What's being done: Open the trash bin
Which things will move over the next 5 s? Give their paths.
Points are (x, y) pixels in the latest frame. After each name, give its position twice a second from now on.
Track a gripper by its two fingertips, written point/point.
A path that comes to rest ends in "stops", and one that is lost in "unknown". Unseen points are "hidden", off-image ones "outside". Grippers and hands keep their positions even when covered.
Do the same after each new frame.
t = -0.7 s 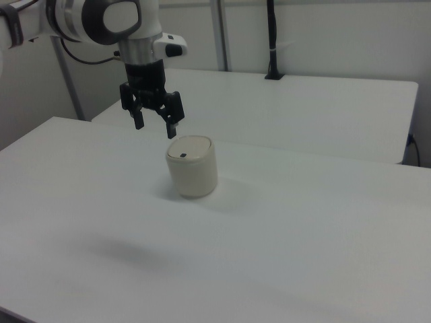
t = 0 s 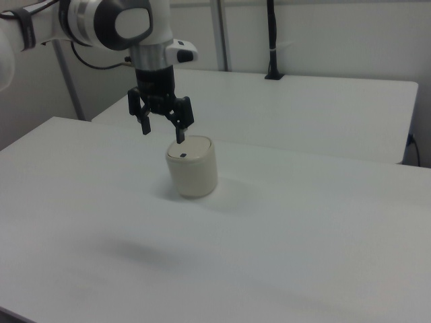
gripper: (180, 140)/(150, 132) (178, 145)/(152, 139) (172, 148)/(159, 145) (170, 141)/(165, 140) (183, 143)/(183, 143) (189, 152)/(189, 152) (187, 152)/(187, 152) (180, 139)/(178, 139) (170, 140)/(144, 136) (175, 137)/(149, 131) (176, 137)/(151, 134)

